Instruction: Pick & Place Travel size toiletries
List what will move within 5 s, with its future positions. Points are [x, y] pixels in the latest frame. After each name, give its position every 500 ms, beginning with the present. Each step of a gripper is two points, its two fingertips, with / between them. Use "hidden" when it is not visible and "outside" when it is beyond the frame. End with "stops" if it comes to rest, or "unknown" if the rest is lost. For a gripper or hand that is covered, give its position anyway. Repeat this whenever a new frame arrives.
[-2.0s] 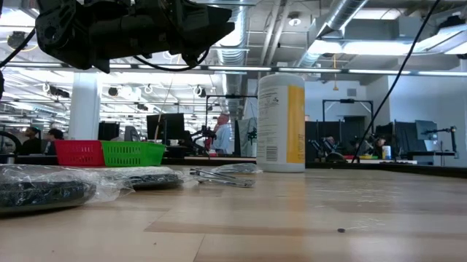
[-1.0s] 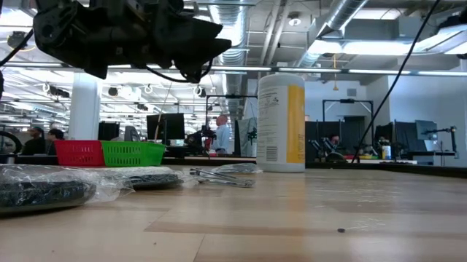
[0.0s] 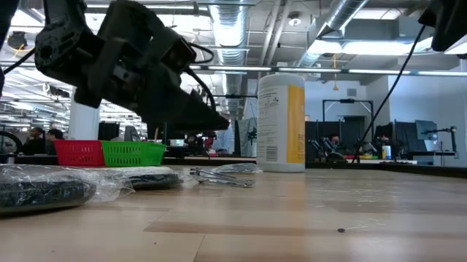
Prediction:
metal nail clipper: [222, 178] [222, 178] [222, 178] [222, 178] [222, 178] [223, 178] [231, 179] [235, 155] [239, 98] [241, 48] hidden
robot's left gripper: [228, 125]/[219, 119] [224, 150]/[217, 146] [218, 163]/[211, 162] [211, 174]/[204, 173] [211, 175]/[203, 175] [214, 177]/[208, 177] [223, 188]/[220, 189] [221, 179]/[219, 179] [240, 97]/[239, 95] [243, 37]/[243, 34] [246, 15]/[245, 11]
robot's right gripper: [452, 40]/[438, 52] [451, 39]/[436, 51] [451, 39]/[436, 51] [451, 39]/[436, 51] [451, 39]/[436, 51] [446, 39]/[432, 50] [445, 36]/[431, 48] [445, 35]/[431, 47] [432, 34]/[420, 45] [388, 21]/[379, 33] [329, 9]/[325, 19]

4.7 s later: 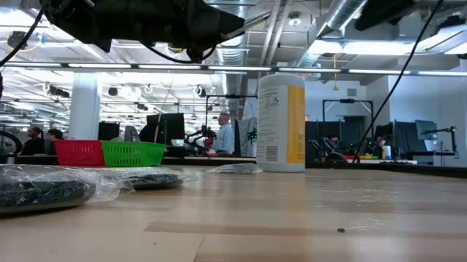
robot's left gripper: [245, 30]/[244, 26] [246, 10]/[245, 6] outside outside outside outside outside outside outside outside outside
robot's right gripper: [363, 19]/[357, 30] [313, 5]/[310, 14] outside outside outside outside outside outside outside outside/[303, 0] [371, 40]/[369, 43]

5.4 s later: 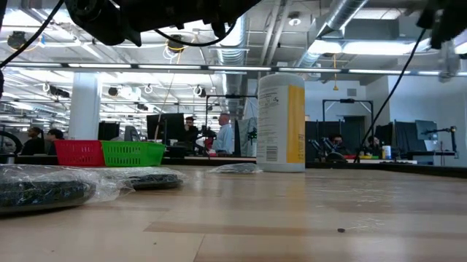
robot's left gripper: outside outside outside outside outside [271, 13]/[273, 4] [255, 86]/[259, 84] [238, 124]/[242, 122] [231, 147]/[234, 145] [242, 147]/[245, 145] [250, 155]/[253, 153]
robot's right gripper: [439, 45]/[435, 48] outside outside outside outside outside outside [432, 97]/[427, 101] [422, 95]/[417, 99] [412, 96]/[407, 99] [412, 93]/[407, 97]

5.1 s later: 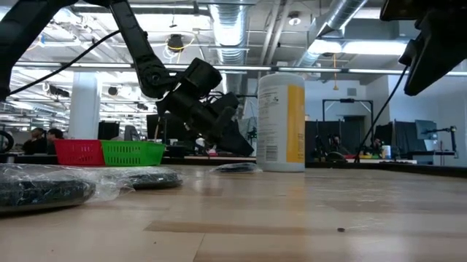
plastic-wrapped black folding brush: [236, 169] [236, 169] [233, 165] [232, 160] [236, 143] [234, 111] [213, 88] [176, 92] [150, 108] [135, 119] [124, 122]
robot's left gripper: [250, 155]/[253, 153] [250, 167]/[253, 166] [249, 169]/[250, 169] [249, 162]/[249, 162] [257, 141]/[257, 141] [267, 97]/[267, 97] [232, 80]/[232, 80] [191, 83]/[191, 83] [160, 102]/[160, 102] [141, 110]/[141, 110] [122, 117]/[122, 117]
robot's right gripper: [412, 93]/[407, 97] [412, 92]/[407, 96] [411, 92]/[407, 96] [411, 92]/[407, 96] [409, 91]/[405, 95] [393, 79]/[388, 83] [392, 77]/[387, 82] [392, 76]/[386, 80] [388, 75]/[383, 80] [383, 77]/[379, 81] [383, 77]/[379, 81]

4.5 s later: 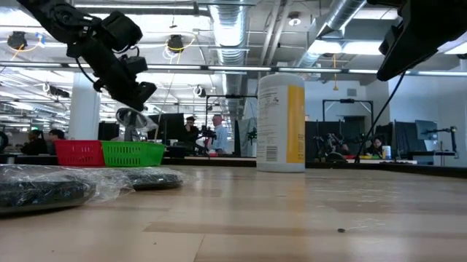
plastic-wrapped black folding brush: [135, 119] [124, 122] [113, 126] [101, 130] [99, 129] [92, 128] [85, 123] [82, 119] [80, 129] [74, 143] [74, 143]
robot's left gripper: [141, 110]/[141, 110] [122, 117]/[122, 117] [117, 122]/[117, 122] [112, 125]/[112, 125] [115, 120]/[115, 120] [96, 120]/[96, 120] [89, 111]/[89, 111] [87, 106]/[87, 106] [89, 106]/[91, 108] [95, 110]/[100, 114] [128, 127]/[131, 128]

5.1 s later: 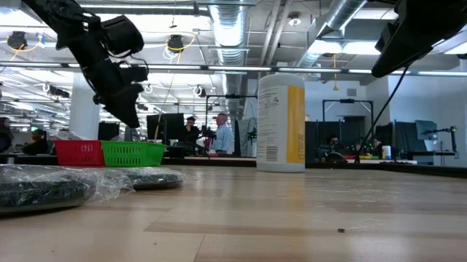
plastic-wrapped black folding brush: [146, 179] [146, 179] [146, 179] [146, 179] [146, 179] [146, 179] [145, 179] [144, 179] [147, 171] [150, 156] [153, 144]
plastic-wrapped black folding brush: [38, 191] [38, 191] [38, 191] [38, 191] [38, 191] [38, 191] [36, 190] [31, 188] [27, 188] [20, 191] [15, 194]
robot's left gripper: [133, 127]/[136, 128] [149, 121]/[150, 118] [151, 109]/[150, 103] [148, 121]/[147, 114] [158, 148]/[157, 142] [163, 169]/[162, 165] [158, 176]/[155, 172] [155, 190]/[152, 187] [154, 190]/[154, 190] [165, 142]/[165, 142] [167, 104]/[167, 104]

